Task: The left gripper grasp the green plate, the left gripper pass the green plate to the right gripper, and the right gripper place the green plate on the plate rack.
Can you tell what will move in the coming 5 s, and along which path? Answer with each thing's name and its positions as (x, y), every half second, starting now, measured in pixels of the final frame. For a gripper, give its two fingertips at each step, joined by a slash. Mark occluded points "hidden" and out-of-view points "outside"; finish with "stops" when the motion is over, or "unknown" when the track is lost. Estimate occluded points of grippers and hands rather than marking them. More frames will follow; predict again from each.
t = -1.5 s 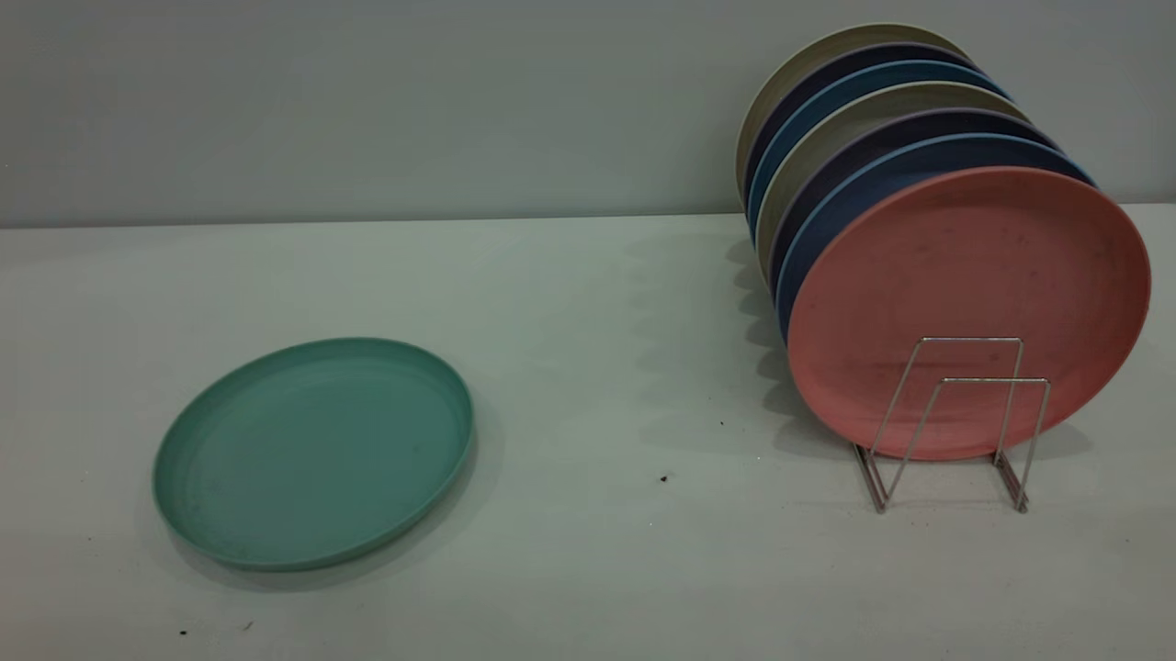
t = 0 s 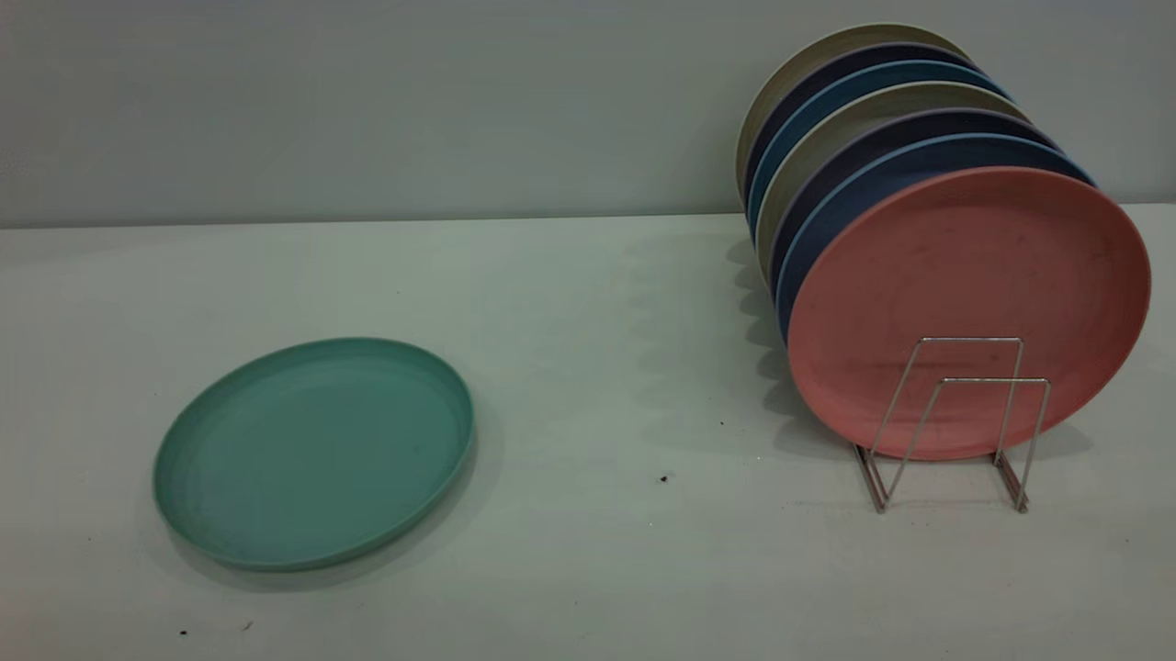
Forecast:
green plate: (314, 454) (314, 454) (314, 454) (314, 454) (314, 454) (314, 454) (318, 454) (335, 453) (338, 450) (387, 397) (457, 330)
robot's left gripper: outside outside outside outside/(6, 182) (6, 353)/(94, 340) (149, 406)/(216, 395) (179, 441)/(235, 433) (218, 451)/(233, 448) (233, 405)/(236, 405) (310, 301)/(311, 302) (375, 230)/(375, 231)
robot's right gripper: outside outside outside (755, 226)/(831, 217) (675, 381)/(753, 361) (668, 389)/(744, 368) (669, 390)/(744, 369) (670, 393)/(746, 372) (711, 373)/(780, 353) (637, 253)/(691, 230) (597, 277)/(643, 254)

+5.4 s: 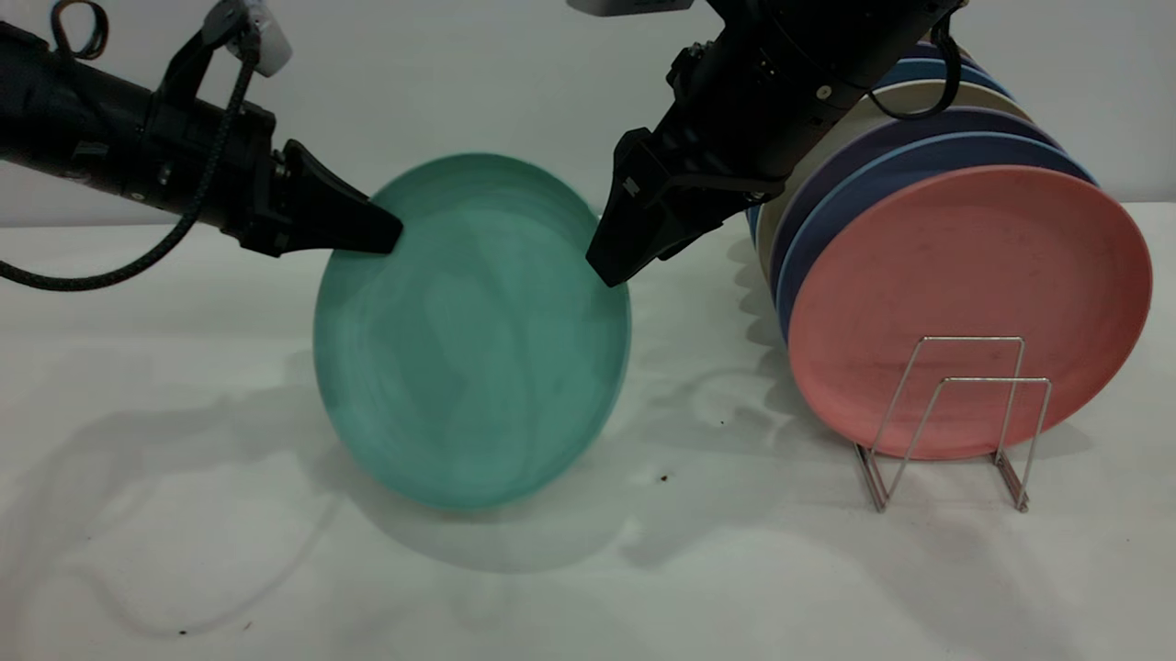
green plate: (472, 332) (525, 343) (557, 322) (565, 324) (647, 320) (802, 222) (946, 160) (1010, 159) (1005, 178) (994, 208) (992, 220)
robot's left gripper: (395, 232)/(395, 233) (452, 237)/(452, 238) (484, 211)/(484, 212) (481, 200)/(493, 212) (452, 174)/(477, 173) (390, 128)/(408, 129) (381, 128)/(399, 128) stops
robot's right gripper: (604, 267)/(650, 245) (584, 251)/(634, 234) (610, 280)/(626, 275) (608, 281)/(622, 275) (687, 241)/(699, 233) (772, 161)/(770, 145) (972, 88)/(967, 71) (1029, 95)/(1025, 78) (1024, 121)/(1020, 104) (1011, 153)/(1007, 137) (1011, 170)/(1007, 154)

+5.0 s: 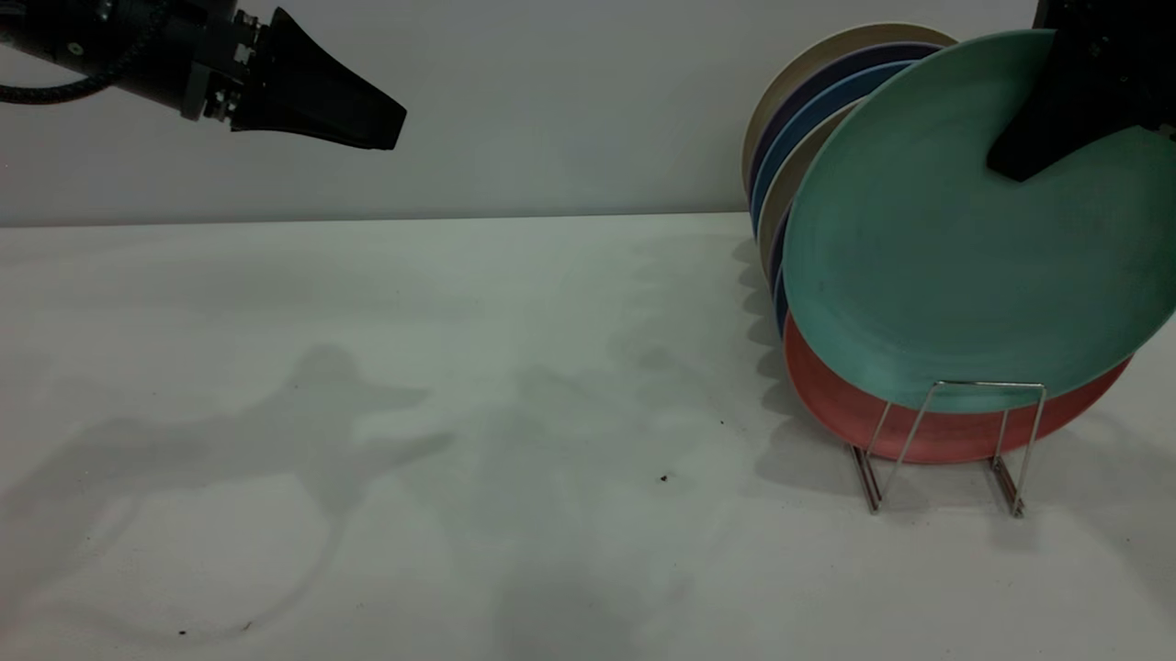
green plate: (992, 220) (984, 300) (977, 340) (984, 352) stops
robot's left gripper: (380, 128)/(399, 128) (380, 129)/(399, 127) (381, 129)/(399, 127) outside outside outside outside outside outside outside outside
robot's right gripper: (1011, 170)/(1007, 154) (1016, 192)/(1006, 156) (1020, 169)/(1011, 131) (1115, 30)/(1108, 0) outside outside outside outside outside outside outside

